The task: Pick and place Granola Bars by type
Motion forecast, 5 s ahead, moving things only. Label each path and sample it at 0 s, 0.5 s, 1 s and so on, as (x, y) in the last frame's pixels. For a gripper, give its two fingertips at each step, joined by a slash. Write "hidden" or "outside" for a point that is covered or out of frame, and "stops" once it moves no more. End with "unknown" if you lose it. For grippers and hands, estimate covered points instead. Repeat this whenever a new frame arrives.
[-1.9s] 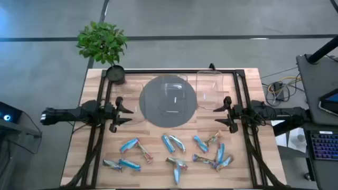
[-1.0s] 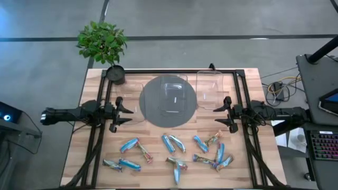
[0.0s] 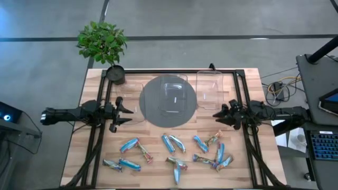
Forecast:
brown granola bar: (213, 139) (213, 139) hidden hidden hidden hidden hidden (202, 90) stops
robot's left gripper: (134, 114)/(133, 119) (134, 114)/(133, 119) (134, 114)/(133, 119) (134, 114)/(133, 119) (134, 114)/(133, 119) (134, 114)/(133, 119) (134, 114)/(133, 119) (134, 114)/(133, 119) (121, 98)/(118, 102) (107, 93)/(102, 98) (134, 116)/(132, 118)
robot's right gripper: (215, 121)/(213, 118) (217, 138)/(214, 136) (215, 137)/(214, 131) (215, 144)/(213, 138) (215, 143)/(213, 137) (206, 124)/(207, 123) (215, 87)/(216, 86) (205, 81)/(209, 80) (198, 72)/(203, 69) (183, 70)/(189, 67) (180, 73)/(185, 69)

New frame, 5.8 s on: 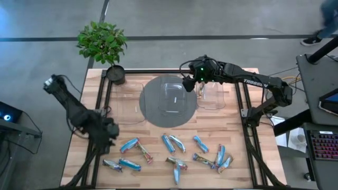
blue granola bar: (112, 165) (113, 164) (114, 163) (117, 150) (125, 124) (130, 113) (135, 103) (137, 115) stops
robot's left gripper: (115, 140)/(115, 145) (114, 162)/(113, 167) (114, 164)/(114, 169) (115, 160)/(116, 161) (126, 112)/(126, 112) (122, 96)/(125, 96) (124, 104)/(127, 105) (122, 106)/(124, 108) stops
robot's right gripper: (183, 79)/(188, 74) (184, 77)/(189, 72) (184, 77)/(190, 71) (184, 77)/(189, 71) (184, 76)/(189, 71) (192, 98)/(195, 92) (197, 113)/(199, 107) (199, 128)/(198, 121) (200, 145)/(202, 138) (199, 143)/(203, 138) (187, 126)/(187, 126)

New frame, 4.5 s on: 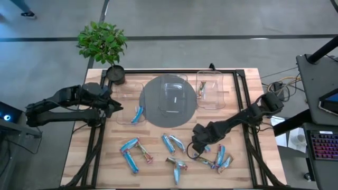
blue granola bar: (202, 145) (200, 146) (199, 147) (198, 143) (197, 138) (180, 88) (178, 91) stops
robot's left gripper: (123, 106)/(125, 108) (123, 105)/(125, 108) (120, 107)/(122, 110) (120, 111)/(122, 114) (120, 111)/(123, 114) (122, 109)/(124, 112) (123, 115)/(124, 118) (125, 121)/(126, 125) stops
robot's right gripper: (199, 143)/(203, 138) (187, 126)/(187, 126) (197, 135)/(199, 132) (198, 150)/(201, 144) (196, 140)/(196, 139) (179, 91)/(180, 91) (178, 95)/(183, 89) (202, 118)/(207, 112) (219, 136)/(227, 134) (216, 146)/(225, 145) (214, 145)/(224, 144)

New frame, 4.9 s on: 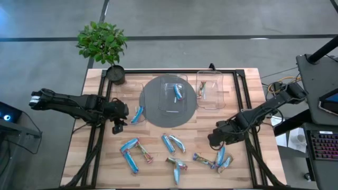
blue and red granola bar: (220, 155) (220, 155) (220, 155) (220, 155) (220, 155) (213, 148) (189, 95) (171, 95) (167, 99) stops
robot's left gripper: (127, 119)/(127, 124) (128, 117)/(129, 121) (130, 111)/(131, 116) (130, 109)/(131, 113) (130, 108)/(131, 113) (126, 109)/(127, 114) (124, 109)/(126, 113) (123, 114)/(126, 117) (122, 125)/(124, 130) (123, 141)/(124, 146) (125, 141)/(127, 145)
robot's right gripper: (215, 146)/(225, 145) (218, 148)/(229, 146) (217, 151)/(227, 150) (216, 152)/(226, 152) (218, 155)/(226, 153) (213, 147)/(213, 147) (190, 94)/(190, 94) (172, 92)/(175, 90) (179, 89)/(183, 83) (182, 91)/(186, 84) (182, 91)/(187, 85)

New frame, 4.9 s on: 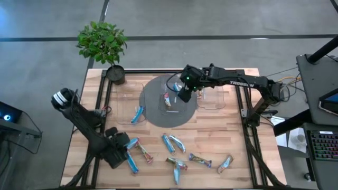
blue granola bar: (129, 145) (133, 149) (133, 148) (133, 148) (133, 146) (132, 144) (135, 120) (155, 81) (175, 86) (174, 102) (174, 102)
blue granola bar: (130, 161) (135, 168) stops
robot's left gripper: (125, 142)/(127, 146) (128, 147)/(131, 151) (129, 152)/(131, 156) (128, 151)/(131, 155) (128, 151)/(131, 155) (128, 149)/(129, 150) (133, 127)/(134, 128) (156, 88)/(157, 88) (172, 91)/(174, 91) (157, 88)/(161, 92) (143, 107)/(146, 111)
robot's right gripper: (182, 91)/(186, 85) (182, 92)/(187, 86) (182, 92)/(187, 86) (182, 93)/(187, 87) (182, 93)/(187, 87) (180, 90)/(184, 84) (181, 80)/(186, 74) (184, 76)/(190, 71) (189, 75)/(194, 70) (194, 90)/(198, 84) (198, 117)/(199, 110)

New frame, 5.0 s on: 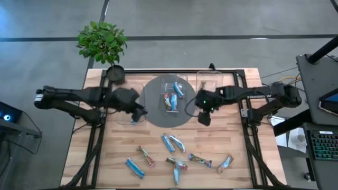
brown granola bar with dark blue ends: (200, 160) (200, 160) (200, 160) (200, 160) (199, 158) (198, 157) (182, 131) (166, 117) (162, 114) stops
robot's left gripper: (143, 107)/(146, 111) (139, 119)/(141, 124) (134, 127)/(135, 133) (130, 128)/(132, 134) (130, 128)/(132, 133) (130, 128)/(132, 133) (140, 120)/(142, 122) (146, 118)/(148, 117) (149, 114)/(150, 112) (155, 114)/(156, 112) (160, 114)/(162, 113)
robot's right gripper: (198, 117)/(199, 110) (202, 143)/(205, 136) (199, 154)/(202, 147) (204, 162)/(205, 155) (204, 164)/(206, 156) (204, 160)/(205, 157) (187, 135)/(187, 135) (170, 117)/(170, 116) (167, 116)/(168, 115) stops

